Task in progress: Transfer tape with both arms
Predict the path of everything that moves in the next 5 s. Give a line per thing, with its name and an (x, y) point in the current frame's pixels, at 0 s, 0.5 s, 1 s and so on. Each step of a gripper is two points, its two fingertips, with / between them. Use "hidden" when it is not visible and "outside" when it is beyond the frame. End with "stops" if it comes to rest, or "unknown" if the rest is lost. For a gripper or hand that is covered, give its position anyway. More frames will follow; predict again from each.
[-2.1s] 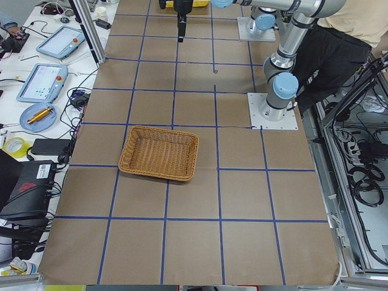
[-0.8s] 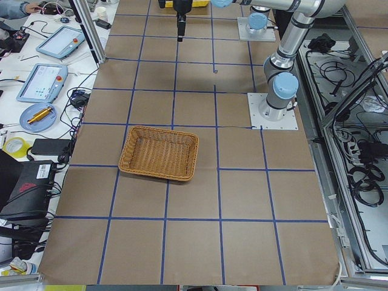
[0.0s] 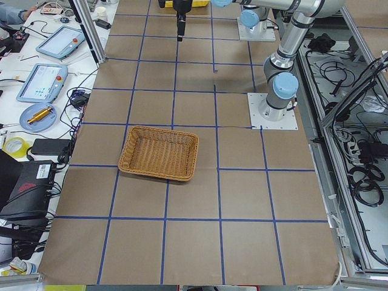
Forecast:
robot's right gripper: outside outside outside (180, 3)/outside (182, 3)/outside (182, 1)/outside outside outside outside outside (169, 4)/(170, 2)

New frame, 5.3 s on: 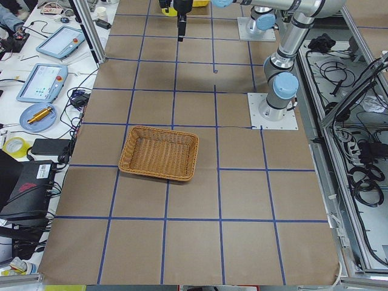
yellow tape roll: (170, 9) (170, 29) (170, 45) (172, 54) (172, 58) stops
robot's left gripper: (180, 42)/(179, 29) (181, 42)/(180, 30) (181, 42)/(180, 30) (181, 43)/(180, 30) (181, 42)/(180, 30) (181, 42)/(180, 30) (182, 48)/(182, 35) (177, 56)/(176, 43) (172, 62)/(171, 51) (171, 67)/(170, 56) (173, 68)/(172, 62)
robot's right gripper: (167, 15)/(169, 14) (165, 33)/(167, 31) (167, 52)/(168, 51) (168, 63)/(170, 61) (166, 63)/(171, 58) (162, 41)/(168, 34) (163, 11)/(168, 5) (168, 2)/outside outside stops

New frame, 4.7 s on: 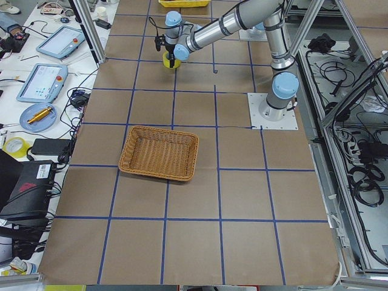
yellow tape roll: (172, 59) (168, 59) (164, 59) (161, 59) (161, 87) (161, 116) (161, 137) (159, 147) stops
robot's left gripper: (172, 68)/(171, 59) (173, 66)/(173, 63) (168, 63)/(168, 60) (160, 71)/(160, 68) (160, 101)/(161, 98) (158, 126)/(160, 122) (154, 153)/(155, 149) (154, 156)/(155, 152) (145, 148)/(150, 135) (151, 97)/(153, 84) (164, 51)/(165, 39)

